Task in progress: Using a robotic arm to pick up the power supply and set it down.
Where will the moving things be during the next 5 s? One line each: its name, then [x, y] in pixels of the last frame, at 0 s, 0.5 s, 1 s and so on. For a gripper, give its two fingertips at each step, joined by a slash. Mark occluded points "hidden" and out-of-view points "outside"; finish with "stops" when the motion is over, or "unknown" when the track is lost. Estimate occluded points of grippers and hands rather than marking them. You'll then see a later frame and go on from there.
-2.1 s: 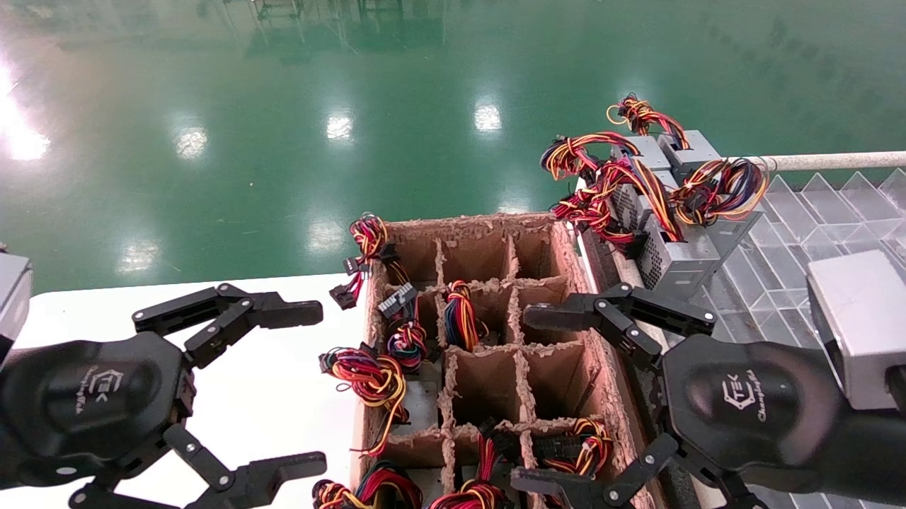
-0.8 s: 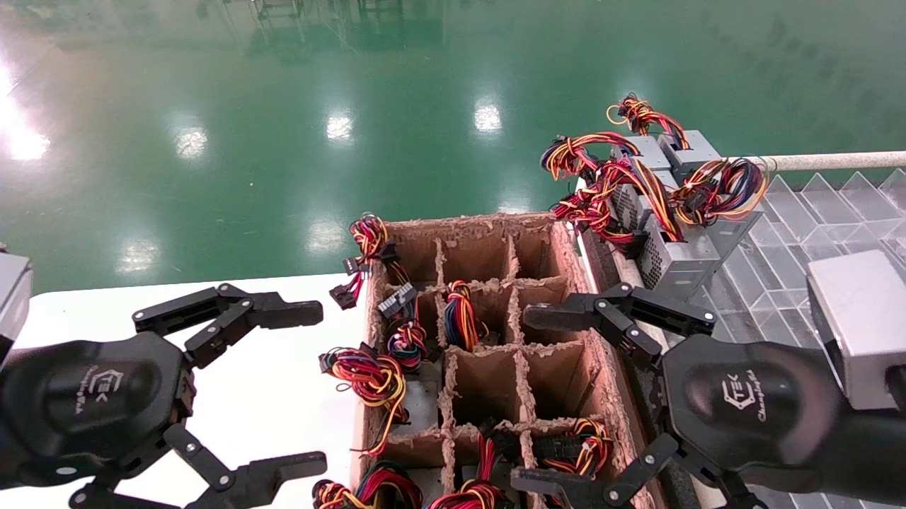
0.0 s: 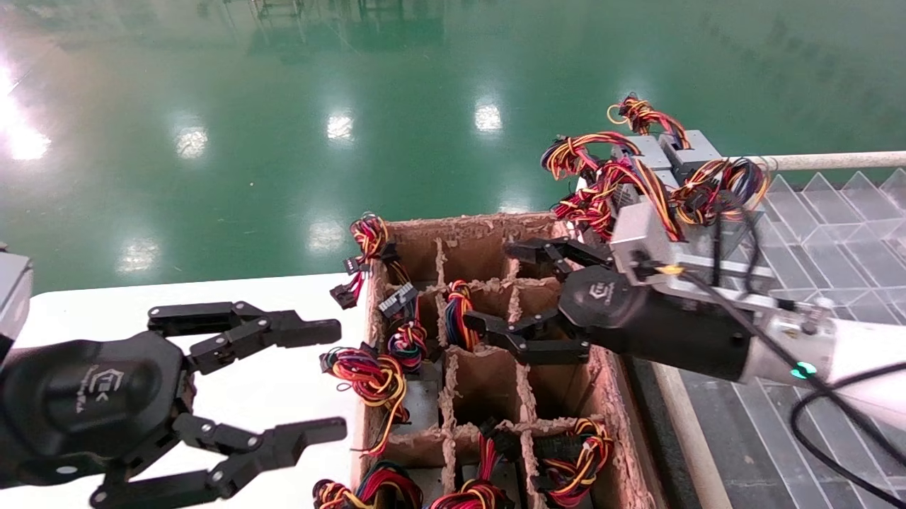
grey power supply with coloured cables: [469, 328] [469, 328] [469, 328] [469, 328] [471, 329] [475, 315] [481, 282] [506, 236] [542, 183] [631, 194] [734, 220]
robot's left gripper: [339, 438]/[335, 333] [350, 403]/[348, 359] [351, 385]/[351, 375] stops
robot's right gripper: [488, 330]/[514, 273] [464, 329]/[491, 283] [455, 336]/[480, 294] [454, 337]/[470, 309] [463, 330]/[469, 319] [469, 299]/[473, 291] [474, 227]/[478, 219] [488, 146]/[493, 136] [554, 59]/[559, 47] [693, 25]/[700, 11] [851, 49]/[861, 35]

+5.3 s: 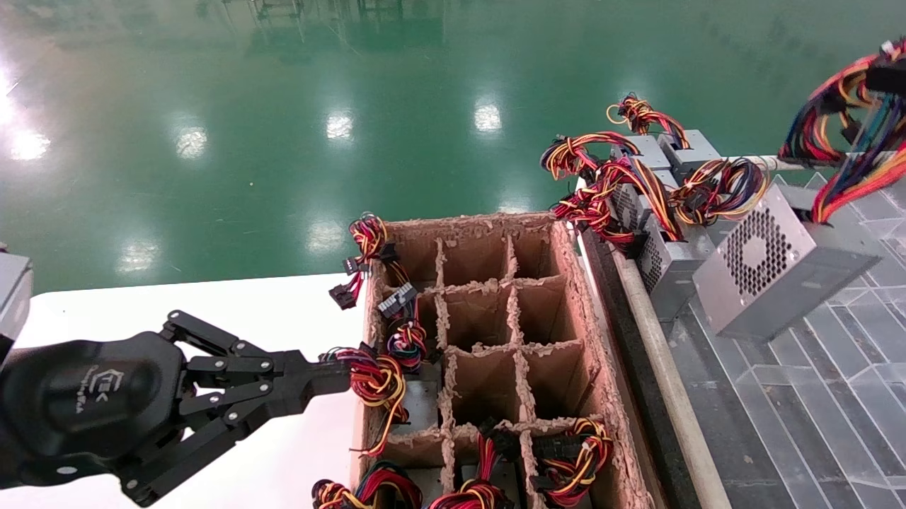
grey power supply with coloured cables: [796, 236] [774, 259] [752, 281] [732, 287] [712, 289] [703, 291] [696, 295] stops
robot's left gripper: [351, 384]/[351, 377] [351, 384]/[351, 377] [351, 384]/[351, 377] [351, 384]/[351, 377] [351, 384]/[351, 377] [351, 384]/[351, 377] [351, 384]/[351, 377] [351, 384]/[351, 377] [351, 384]/[351, 376] [351, 394]/[349, 367] [344, 426]/[340, 341]
robot's right gripper: [897, 85]/outside [876, 153]/[885, 143] [824, 184]/[832, 175] [770, 195]/[777, 187] [728, 214]/[734, 206] [722, 219]/[728, 211] [722, 208]/[736, 190] [734, 128]/[772, 86] [690, 166]/[732, 105] [635, 241]/[666, 167] [590, 333]/[608, 242]

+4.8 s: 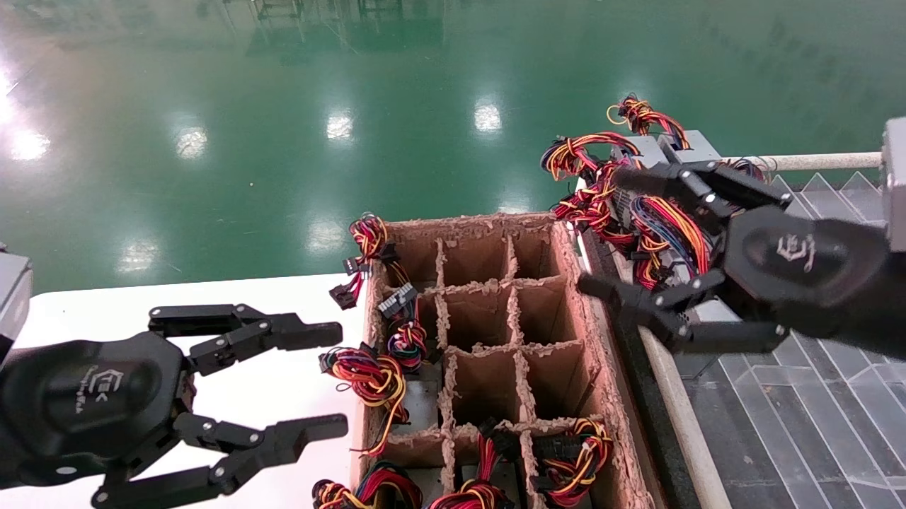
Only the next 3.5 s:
robot's left gripper: [348, 412]/[345, 352] [335, 446]/[332, 329] [325, 463]/[323, 319] stops
robot's right gripper: [606, 293]/[630, 210] [567, 402]/[578, 295] [547, 500]/[547, 365] [548, 495]/[549, 361] [549, 489]/[550, 357] stops

